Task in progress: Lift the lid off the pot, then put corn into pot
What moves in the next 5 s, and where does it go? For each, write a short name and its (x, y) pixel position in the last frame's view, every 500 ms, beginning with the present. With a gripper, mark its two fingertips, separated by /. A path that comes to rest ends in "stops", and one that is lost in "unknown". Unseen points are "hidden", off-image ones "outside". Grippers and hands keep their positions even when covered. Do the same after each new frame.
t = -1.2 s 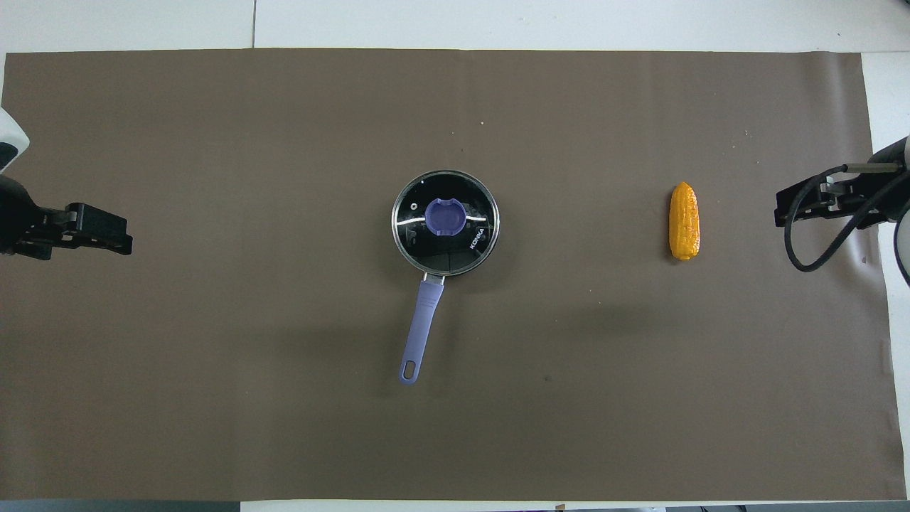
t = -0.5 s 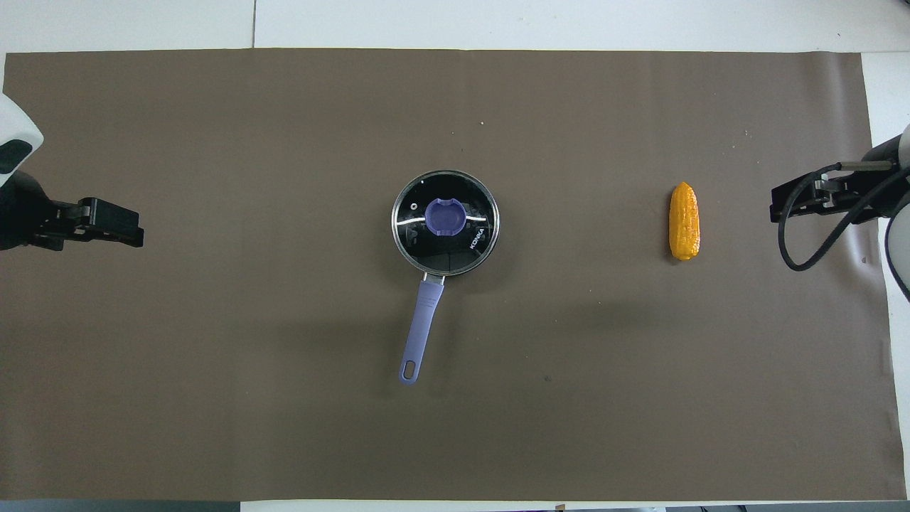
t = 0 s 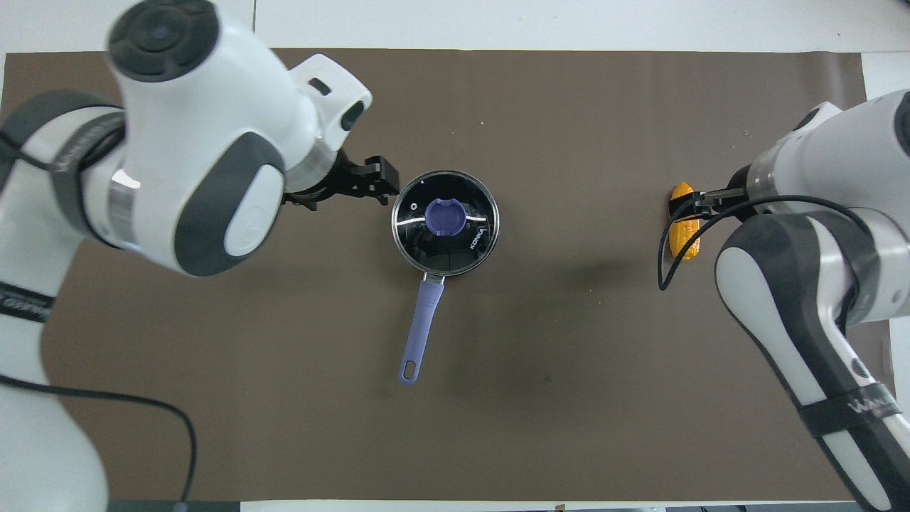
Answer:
glass lid with purple knob: (445, 222) (445, 222) (445, 222) (445, 222) (445, 222) (444, 221) (412, 211) (310, 189) (150, 201) (165, 226) (164, 226)
yellow corn cob: (684, 222) (684, 222) (682, 223) (685, 216) (710, 193) (715, 185) (658, 187) (571, 186) (439, 213) hidden hidden
left gripper: (390, 196)/(397, 178) (468, 213)/(481, 190) (456, 226)/(469, 201) (446, 233)/(457, 210) (446, 233)/(456, 210) (446, 231)/(454, 210) (419, 216)/(427, 194) (322, 182)/(331, 155) (156, 194)/(152, 173) (173, 222)/(169, 203) (172, 225)/(169, 207)
right gripper: (674, 218)/(673, 202) (670, 230)/(693, 225) (669, 236)/(696, 233) (673, 229)/(700, 224) (697, 205)/(725, 197) (701, 195)/(732, 186) (644, 199)/(673, 192) (557, 199)/(586, 194) (426, 225)/(454, 220) (431, 236)/(458, 230) (433, 238)/(462, 232)

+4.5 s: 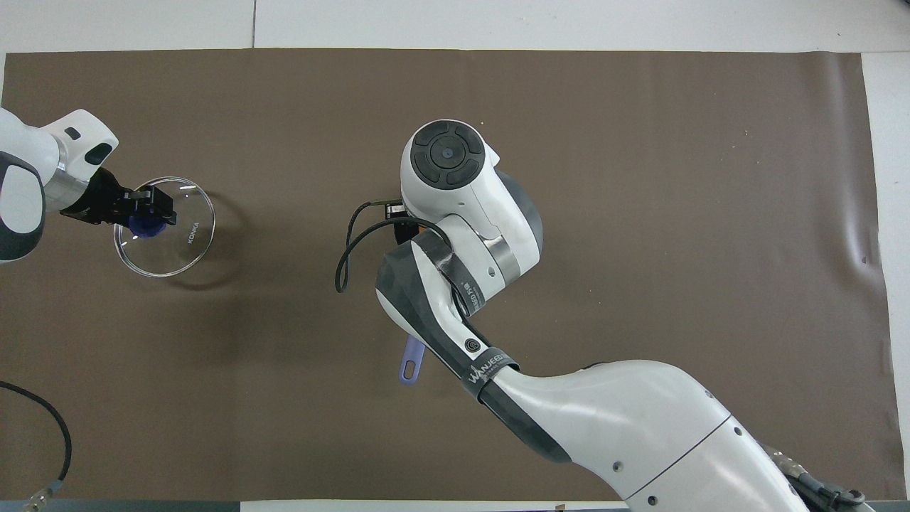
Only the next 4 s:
left gripper: (173, 222)/(169, 203) (172, 225)/(169, 207) (173, 228)/(173, 211) (177, 222)/(175, 207) (163, 197)/(160, 180) (137, 218)/(133, 197) (127, 243)/(123, 221) stops
right gripper: (431, 236)/(458, 230) (433, 238)/(462, 232) (431, 236)/(466, 230) (505, 188)/(523, 174) (652, 163)/(651, 143) (726, 203)/(721, 182) (744, 231)/(739, 209) (759, 232)/(754, 211) (764, 232)/(759, 210)

